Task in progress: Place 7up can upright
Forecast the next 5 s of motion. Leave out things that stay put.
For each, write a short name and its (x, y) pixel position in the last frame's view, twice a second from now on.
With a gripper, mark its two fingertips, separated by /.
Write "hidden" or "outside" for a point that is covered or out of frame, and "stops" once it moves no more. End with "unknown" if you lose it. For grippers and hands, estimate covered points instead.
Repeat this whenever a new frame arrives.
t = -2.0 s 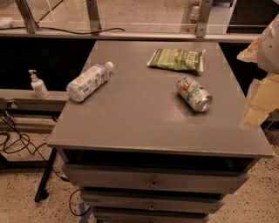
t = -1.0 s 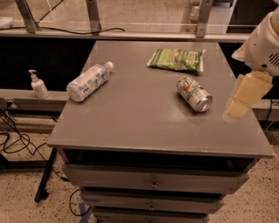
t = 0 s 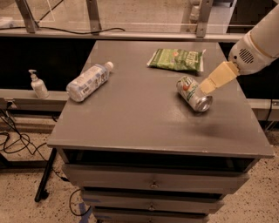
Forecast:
silver and green 7up can: (194, 94) (194, 94) (194, 94) (194, 94) (194, 95) (196, 95) (202, 92) (213, 78) (219, 67) (223, 59) (220, 57)
robot gripper with yellow fingers: (199, 93)/(228, 64) (184, 86)/(218, 64) (170, 83)/(210, 64) (165, 86)/(209, 72) (169, 92)/(202, 79) (175, 96)/(198, 83) (181, 94)/(204, 81) (190, 77)/(210, 66) (197, 64)/(213, 54) (202, 54)/(213, 46) (198, 53)/(210, 44)

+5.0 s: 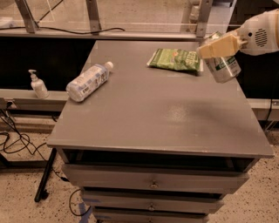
silver and green 7up can: (220, 57) (216, 59) (206, 60) (196, 54) (194, 52) (195, 54) (194, 59) (199, 66) (204, 73) (205, 76) (207, 75)
robot gripper with yellow fingers: (198, 53)/(210, 44) (196, 52)/(206, 44) (192, 50)/(201, 44) (182, 43)/(194, 38) (180, 44)/(193, 35) (181, 51)/(194, 35) (180, 62)/(192, 40) (185, 70)/(195, 47) (190, 75)/(200, 54) (191, 74)/(202, 58) (194, 71)/(205, 59)

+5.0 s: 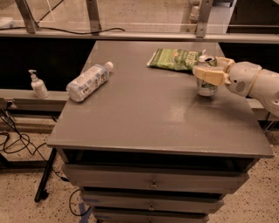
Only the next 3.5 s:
silver and green 7up can: (207, 75) (212, 75) (215, 77) stops
robot gripper with yellow fingers: (194, 71)/(205, 59) (201, 71)/(212, 59) (204, 74)/(215, 61) (205, 77)/(217, 62) (205, 78)/(218, 62) (211, 78)/(232, 48) (216, 79)/(247, 34) (224, 61)/(270, 4)

